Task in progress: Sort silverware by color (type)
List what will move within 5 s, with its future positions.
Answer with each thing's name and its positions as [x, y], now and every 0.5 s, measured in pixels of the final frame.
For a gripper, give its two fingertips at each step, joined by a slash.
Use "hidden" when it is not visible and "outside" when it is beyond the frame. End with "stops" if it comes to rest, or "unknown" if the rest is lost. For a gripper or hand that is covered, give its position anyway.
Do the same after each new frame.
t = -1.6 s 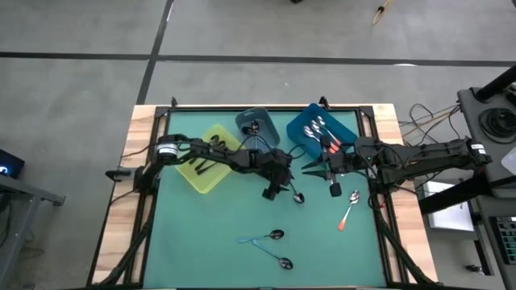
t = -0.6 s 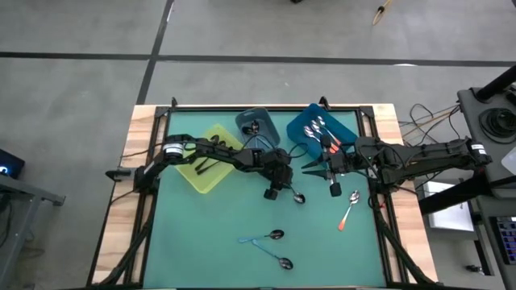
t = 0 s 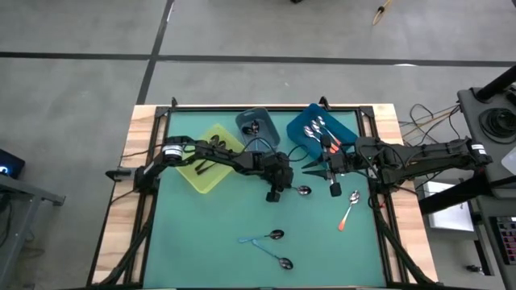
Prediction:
black spoon: [290, 188] [282, 179] [274, 170] [254, 165] [227, 163] [216, 163] stops
robot's left gripper: [289, 188]/[289, 189] [286, 184]/[286, 184] [279, 172]/[279, 172] [249, 155]/[249, 155] [216, 148]/[216, 148] [208, 148]/[208, 148] [207, 152]/[207, 152] [207, 152]/[208, 152] [208, 151]/[208, 152] [223, 147]/[224, 148] [232, 135]/[233, 136]
robot's right gripper: [302, 172]/[301, 170] [303, 172]/[303, 169] [305, 175]/[304, 172] [304, 175]/[303, 172] [296, 161]/[296, 158] [293, 159]/[293, 157] [293, 160]/[293, 157] [293, 160]/[293, 157] [293, 160]/[293, 157] [290, 155]/[291, 153] [292, 170]/[293, 169]

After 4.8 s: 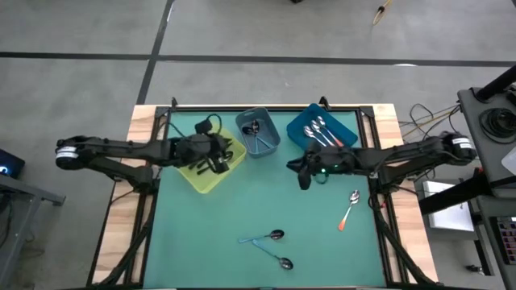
orange-handled spoon: [348, 210] [348, 210] [348, 210] [348, 210] [348, 210] [348, 210] [348, 210] [348, 210] [345, 210] [341, 209] [326, 201]
robot's left gripper: [232, 140]/[233, 142] [230, 129]/[230, 131] [226, 126]/[226, 128] [219, 127]/[220, 129] stops
robot's right gripper: [286, 165]/[286, 163] [301, 180]/[303, 179] [332, 198]/[334, 198] [345, 199]/[347, 199] [352, 201]/[354, 201] [350, 206]/[353, 206] [348, 206]/[356, 206] [343, 208]/[351, 208] [342, 208]/[345, 208] [342, 208]/[342, 208] [326, 204]/[327, 204]

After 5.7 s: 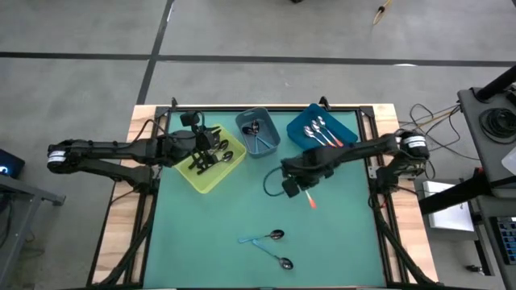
orange-handled spoon: [306, 190] [304, 167] [316, 144] [317, 142] stops
robot's left gripper: [219, 127]/[220, 129] [219, 127]/[220, 129] [219, 127]/[220, 129] [219, 127]/[220, 129] [219, 127]/[220, 129] [219, 127]/[220, 129] [219, 127]/[220, 129] [219, 127]/[220, 129] [222, 132]/[223, 133] [229, 152]/[229, 154] [232, 179]/[232, 181]
robot's right gripper: [303, 188]/[303, 188] [302, 166]/[302, 166] [314, 144]/[314, 144] [318, 135]/[318, 135] [318, 135]/[318, 135] [317, 136]/[317, 136] [315, 136]/[316, 135] [314, 136]/[316, 134] [306, 131]/[308, 129] [291, 146]/[293, 144] [281, 181]/[283, 177]

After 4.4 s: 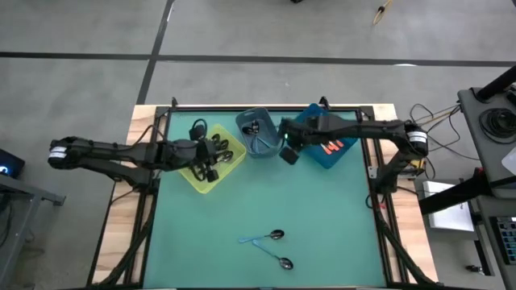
robot's left gripper: [228, 148]/[228, 149] [232, 174]/[232, 175] [240, 201]/[240, 203] [260, 222]/[260, 224] [266, 230]/[266, 232] [267, 233]/[267, 238] [268, 230]/[268, 239] [266, 229]/[266, 238] [267, 229]/[268, 237] [268, 231]/[268, 231] [267, 220]/[267, 220]
robot's right gripper: [293, 141]/[295, 139] [282, 174]/[284, 170] [285, 206]/[287, 200] [289, 225]/[291, 220] [286, 236]/[289, 229] [284, 239]/[287, 231] [285, 240]/[288, 232] [285, 240]/[288, 232] [285, 240]/[288, 232] [285, 239]/[287, 230] [282, 232]/[286, 225]

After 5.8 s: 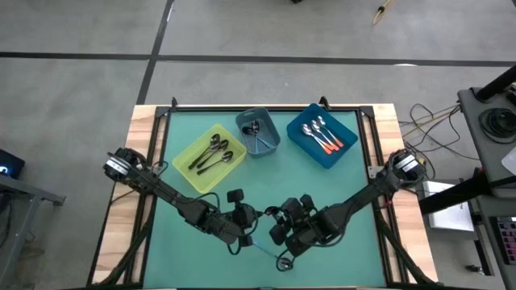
blue-handled spoon: [258, 217] [261, 215] [264, 213] [268, 210] [269, 210] [269, 210] [265, 204] [261, 195] [257, 189] stops
robot's left gripper: [262, 213]/[262, 213] [264, 213]/[264, 213] [264, 212]/[264, 212] [264, 215]/[265, 222] [260, 209]/[261, 220] [264, 203]/[265, 214] [265, 210]/[265, 210] [264, 201]/[264, 201] [261, 186]/[261, 186] [262, 182]/[262, 182] [266, 186]/[266, 186]
robot's right gripper: [273, 214]/[278, 209] [270, 212]/[274, 208] [272, 208]/[272, 208] [274, 209]/[274, 209] [276, 205]/[276, 205] [274, 206]/[274, 205] [273, 205]/[273, 205] [272, 202]/[274, 197] [277, 192]/[280, 186] [288, 199]/[292, 194] [272, 205]/[275, 200]

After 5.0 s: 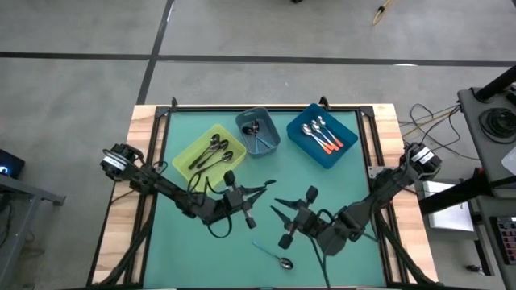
blue-handled spoon: [259, 191] [260, 188] [260, 185] [260, 184] [259, 180] [258, 156] [257, 136] [255, 130] [256, 131] stops
robot's left gripper: [266, 186]/[266, 186] [267, 183]/[267, 183] [267, 179]/[267, 179] [267, 179]/[267, 179] [266, 178]/[267, 180] [252, 169]/[258, 179] [221, 139]/[227, 148] [215, 124]/[222, 132] [210, 120]/[217, 128] stops
robot's right gripper: [272, 205]/[275, 200] [267, 187]/[270, 182] [263, 180]/[267, 176] [261, 174]/[262, 173] [261, 174]/[262, 174] [260, 157]/[260, 157] [252, 121]/[252, 121] [251, 110]/[251, 110] [254, 118]/[254, 118] [256, 125]/[256, 125] [256, 125]/[256, 125]

